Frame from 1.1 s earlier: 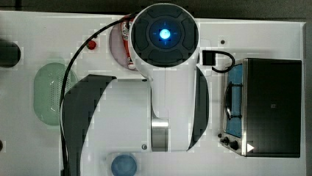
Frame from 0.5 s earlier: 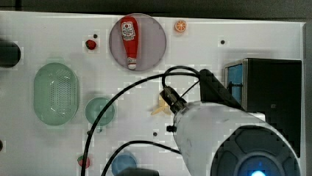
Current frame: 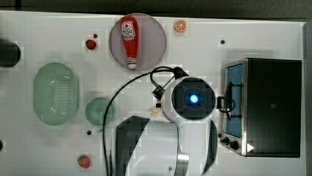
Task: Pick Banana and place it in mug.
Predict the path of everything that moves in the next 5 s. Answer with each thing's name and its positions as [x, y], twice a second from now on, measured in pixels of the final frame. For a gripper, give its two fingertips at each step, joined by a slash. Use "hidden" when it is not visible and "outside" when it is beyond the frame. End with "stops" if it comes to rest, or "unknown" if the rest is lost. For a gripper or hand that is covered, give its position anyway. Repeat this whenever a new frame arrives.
yellow peeled banana: [163, 106] [163, 106] [163, 106] [163, 106] [162, 105] [155, 106] [135, 111] [115, 117] [101, 121] hidden hidden
gripper: [183, 117]/[163, 99] [180, 114]/[159, 107] [180, 109]/[160, 106] [176, 110]/[159, 108] [168, 109]/[160, 108] [173, 105]/[164, 104] [180, 110]/[167, 108] [141, 121]/[130, 120] [99, 126]/[88, 124] [98, 114]/[89, 112] [105, 117]/[89, 110]

